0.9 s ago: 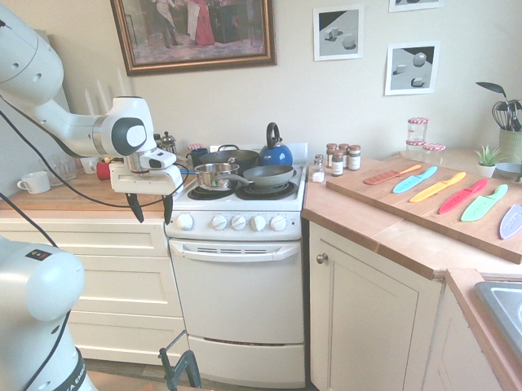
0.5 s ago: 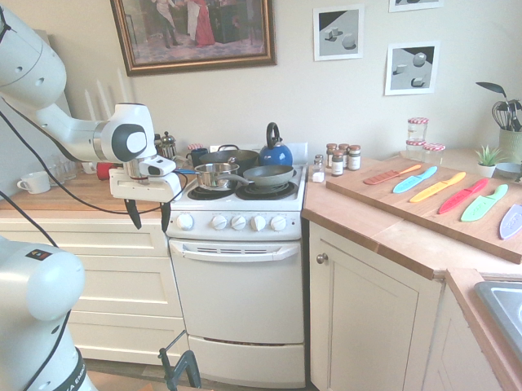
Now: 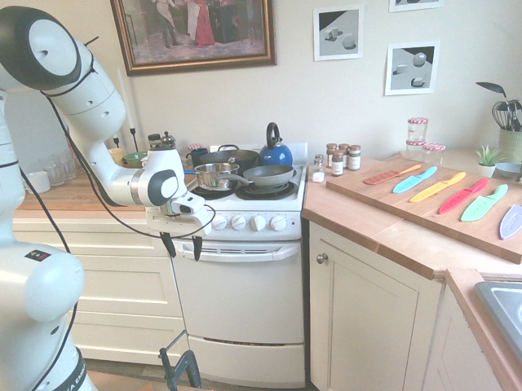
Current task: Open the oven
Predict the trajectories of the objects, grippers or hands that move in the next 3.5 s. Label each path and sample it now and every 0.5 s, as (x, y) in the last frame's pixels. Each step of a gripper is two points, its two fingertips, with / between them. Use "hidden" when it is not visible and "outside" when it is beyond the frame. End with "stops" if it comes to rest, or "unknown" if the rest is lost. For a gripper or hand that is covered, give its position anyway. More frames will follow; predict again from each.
white oven door: (240, 290) (240, 290) (240, 290) (240, 290) (240, 290) (239, 292) (236, 301) (233, 310)
robot gripper: (174, 257)/(197, 261) (188, 253)/(210, 254) (199, 249)/(220, 252) (203, 249)/(225, 252) (204, 252)/(228, 254) (205, 258)/(230, 260) (204, 284)/(229, 285) (203, 309)/(228, 310)

